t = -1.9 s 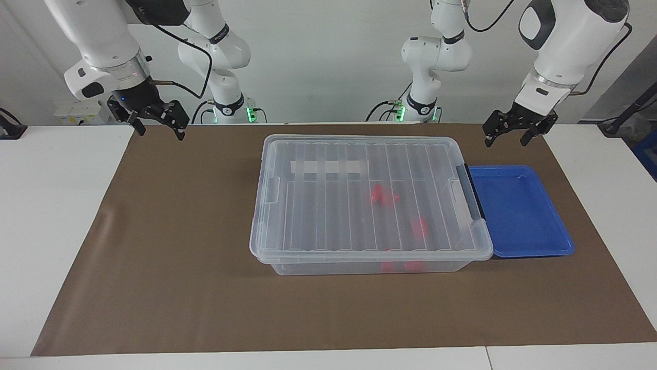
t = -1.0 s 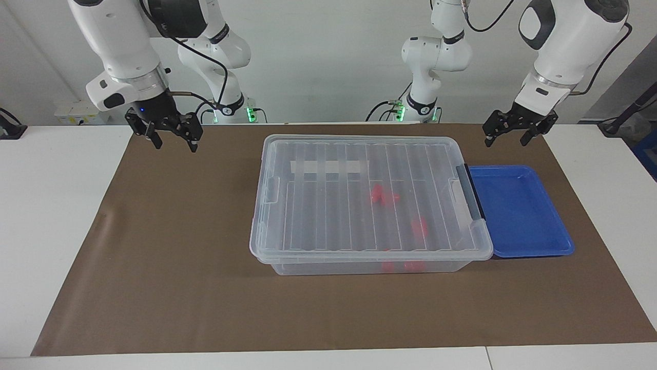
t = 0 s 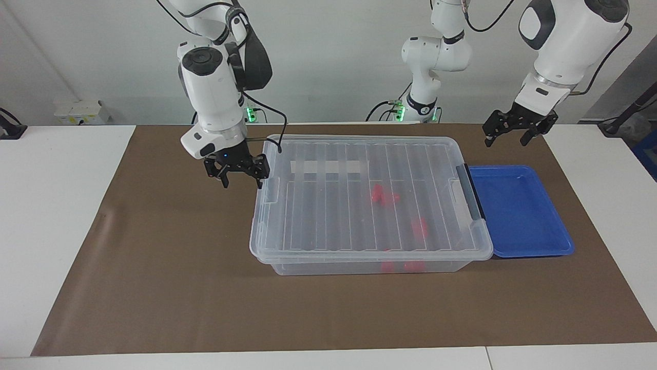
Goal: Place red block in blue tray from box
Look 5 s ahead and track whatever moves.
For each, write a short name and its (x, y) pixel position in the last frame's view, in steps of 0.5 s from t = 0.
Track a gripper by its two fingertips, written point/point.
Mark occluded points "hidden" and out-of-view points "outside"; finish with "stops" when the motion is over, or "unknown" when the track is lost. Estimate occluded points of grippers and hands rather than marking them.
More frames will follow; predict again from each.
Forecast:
clear plastic box lid: (368, 195) (368, 195) (361, 195) (341, 195) (314, 195) (295, 195) (289, 195) (282, 195) stops
robot's left gripper: (490, 144)/(523, 143) (490, 144)/(523, 143) (490, 144)/(523, 143) (490, 144)/(523, 143) (470, 151)/(498, 143) (443, 165)/(470, 156) (416, 202)/(443, 194) (413, 217)/(440, 211) (410, 227)/(436, 221) (409, 228)/(435, 222) (416, 228)/(427, 226)
robot's right gripper: (227, 186)/(258, 187) (236, 191)/(268, 191) (236, 191)/(267, 192) (213, 194)/(245, 194) (175, 197)/(208, 195) (159, 197)/(193, 194) (143, 197)/(177, 193) (142, 196)/(177, 192) (154, 172)/(189, 172) (163, 146)/(199, 147) (154, 134)/(192, 135)

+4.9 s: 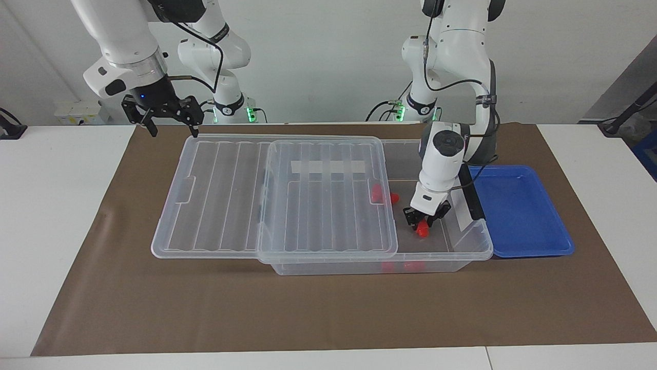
red block: (422, 228) (427, 220) (436, 204) (452, 182) (500, 174) (556, 172) (532, 196) (511, 207) (502, 211) (499, 214) (499, 216)
robot's left gripper: (414, 228)/(429, 225) (417, 225)/(427, 223) (429, 200)/(440, 197) (449, 178)/(461, 175) (515, 164)/(528, 164) (546, 172)/(559, 174) (524, 196)/(536, 196) (505, 206)/(516, 206) (495, 211)/(505, 211) stops
robot's right gripper: (156, 134)/(194, 135) (150, 136)/(188, 138) (149, 135)/(186, 138) (148, 134)/(185, 137) (148, 134)/(185, 137) (147, 135)/(185, 137) (142, 134)/(180, 137) (148, 140)/(174, 142) (159, 172)/(159, 172) (159, 190)/(159, 190) (161, 198)/(161, 198)

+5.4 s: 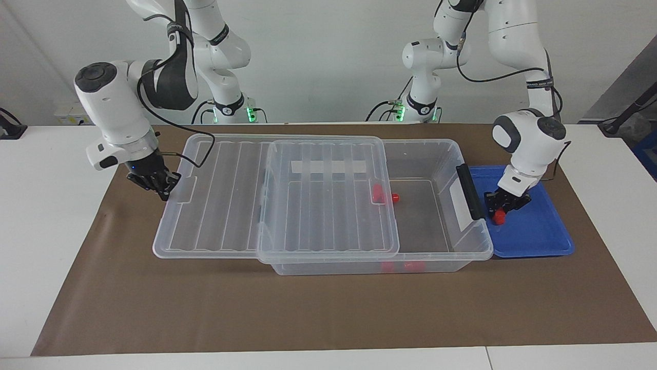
clear plastic box lid: (281, 195) (304, 195) (325, 195) (341, 195) (354, 195) (362, 195) stops
robot's left gripper: (492, 215)/(502, 215) (485, 214)/(511, 214) (485, 214)/(512, 214) (495, 204)/(523, 205) (501, 188)/(532, 191) (508, 171)/(541, 174) (509, 166)/(542, 170) (485, 142)/(521, 148) (469, 140)/(504, 144) (471, 137)/(506, 139) (474, 137)/(508, 139)
robot's right gripper: (169, 198)/(169, 198) (195, 196)/(195, 196) (214, 194)/(214, 194) (230, 189)/(231, 189) (243, 185)/(243, 185) (251, 183)/(251, 183) (252, 182)/(252, 182) (235, 179)/(240, 179) (172, 171)/(203, 171) (139, 146)/(175, 148) (133, 135)/(170, 139)

